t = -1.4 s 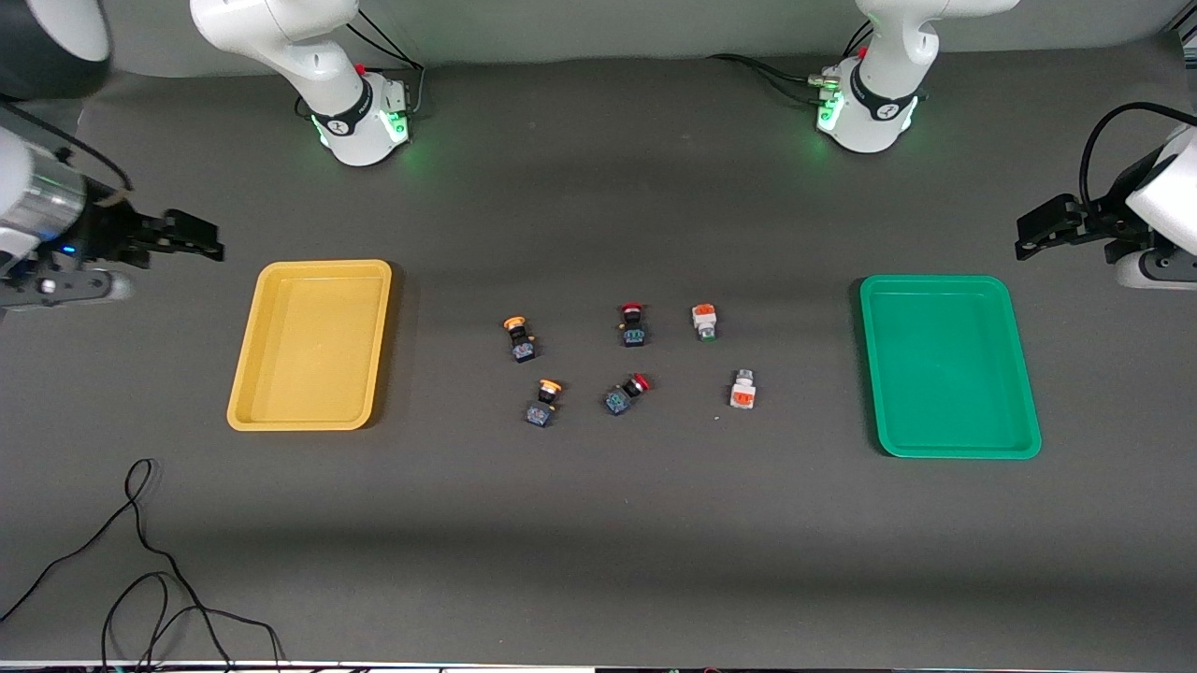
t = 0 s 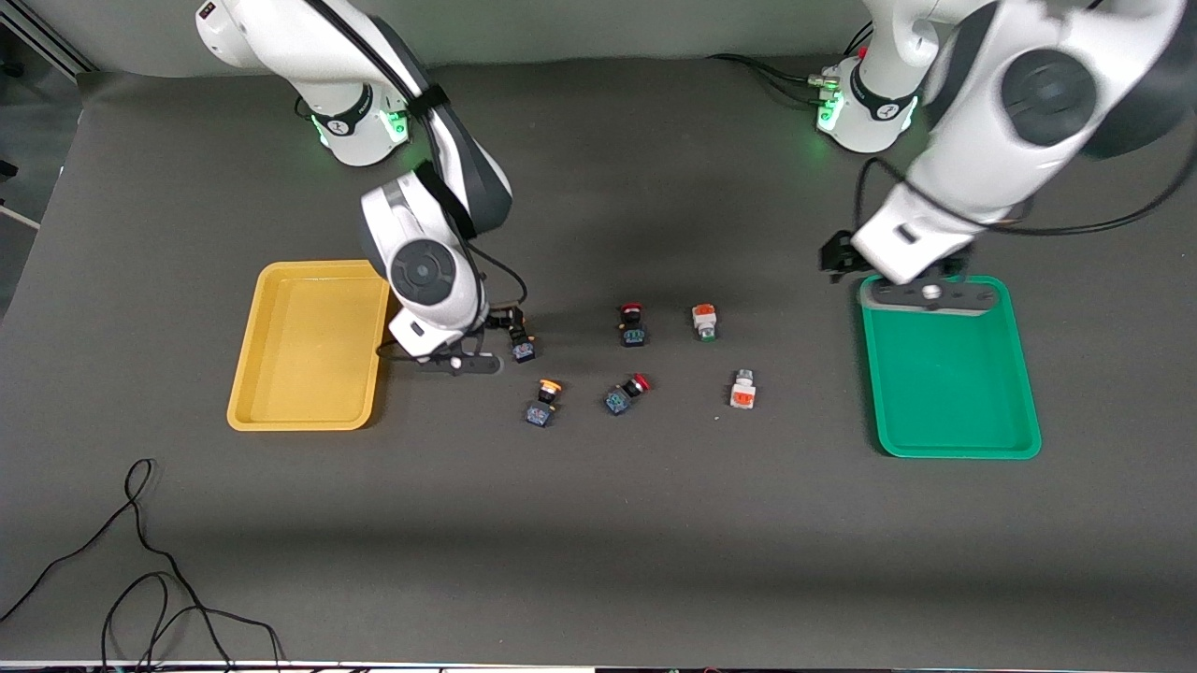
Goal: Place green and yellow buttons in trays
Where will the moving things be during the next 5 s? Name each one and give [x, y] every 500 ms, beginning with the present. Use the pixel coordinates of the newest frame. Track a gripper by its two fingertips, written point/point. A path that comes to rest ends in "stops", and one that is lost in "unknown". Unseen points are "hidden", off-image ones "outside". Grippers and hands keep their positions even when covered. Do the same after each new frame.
yellow-capped black button: [520, 338] hidden hidden hidden hidden [296, 303] [292, 324] [287, 346] hidden hidden [286, 353]
white and orange button: [703, 322] hidden hidden hidden hidden hidden hidden [948, 372] [931, 375] [911, 378] [911, 378]
robot's left gripper: [835, 278]/[904, 281] [729, 292]/[786, 291] [697, 315]/[749, 312] [689, 327]/[737, 323] [681, 319]/[725, 315] [693, 321]/[713, 318] [756, 327]/[780, 322] [939, 356]/[963, 353] [903, 377]/[926, 375] [910, 380]/[964, 377] [891, 394]/[951, 393]
robot's right gripper: [451, 325]/[504, 327] [490, 344]/[538, 350] [501, 349]/[546, 355] [512, 353]/[533, 356] [460, 358]/[484, 359] [307, 328]/[333, 325] [262, 354]/[285, 350] [258, 360]/[285, 355] [276, 361]/[326, 355] [432, 357]/[480, 363] [508, 397]/[552, 411]

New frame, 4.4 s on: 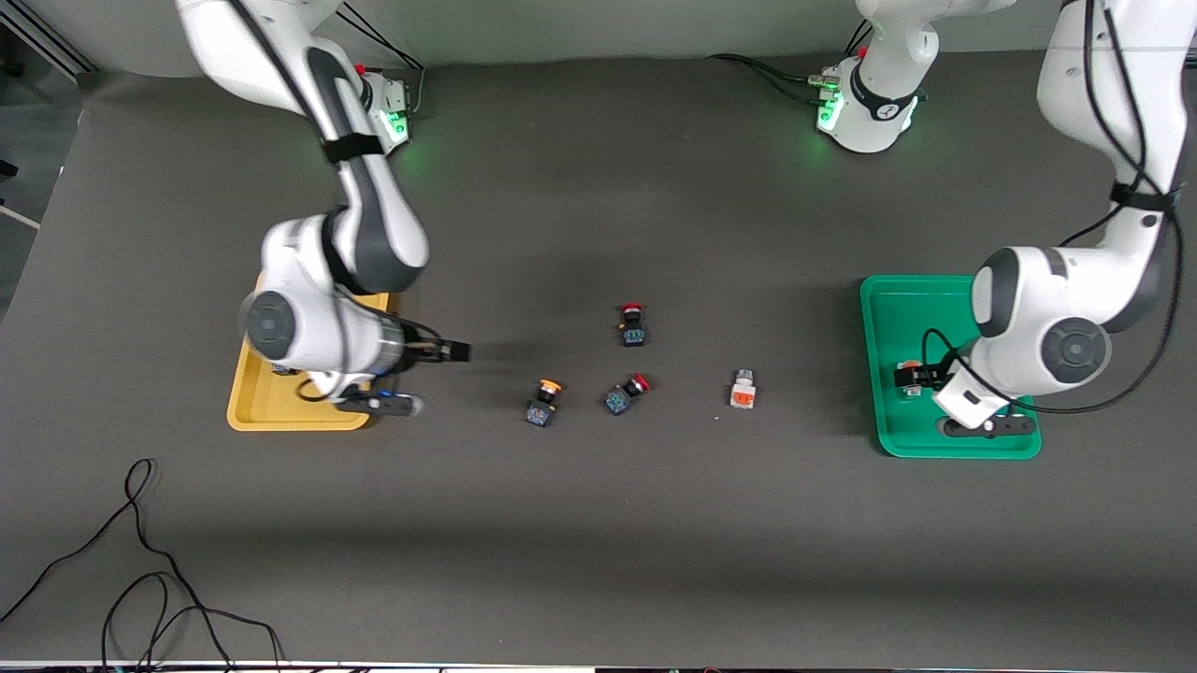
yellow-capped black button: [542, 402] [542, 402] [543, 402] [510, 398] [409, 369] [346, 347] stops
white and orange button: [742, 389] [742, 389] [742, 389] hidden hidden hidden hidden [971, 365] stops
robot's left gripper: [904, 380]/[956, 378] [909, 394]/[969, 393] [760, 381]/[817, 381] [719, 393]/[770, 395] [725, 398]/[756, 398] [739, 390]/[762, 388] [896, 369]/[921, 365] [980, 378]/[1004, 375] [967, 375]/[996, 373] [1041, 341]/[1107, 341] [1057, 259]/[1132, 263]
robot's right gripper: [417, 354]/[465, 357] [504, 392]/[548, 405] [525, 417]/[557, 429] [521, 422]/[540, 429] [376, 391]/[398, 396] [324, 367]/[345, 369] [323, 366]/[346, 366] [308, 366]/[355, 363] [239, 348]/[295, 340] [130, 334]/[200, 327] [100, 325]/[170, 318]

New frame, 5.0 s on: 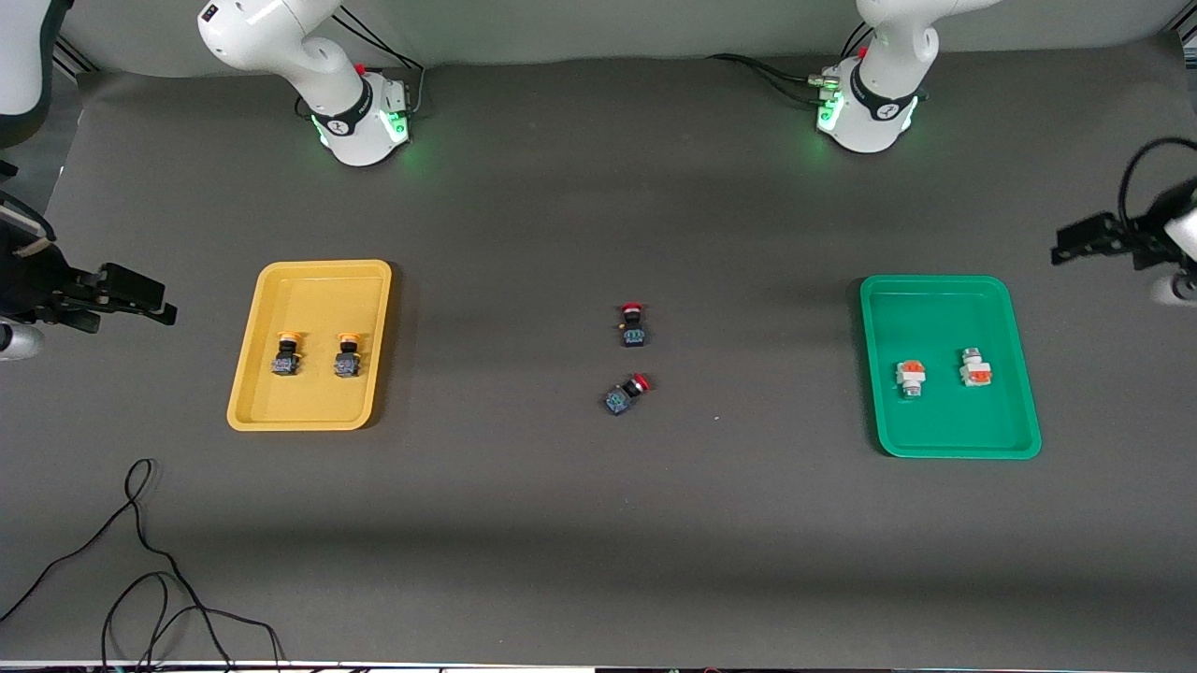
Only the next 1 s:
robot's left gripper: [1058, 260]/[1134, 264] [994, 226]/[1073, 234] [1002, 225]/[1081, 233]
robot's right gripper: [100, 325]/[171, 318] [91, 313]/[159, 305] [121, 279]/[187, 275]

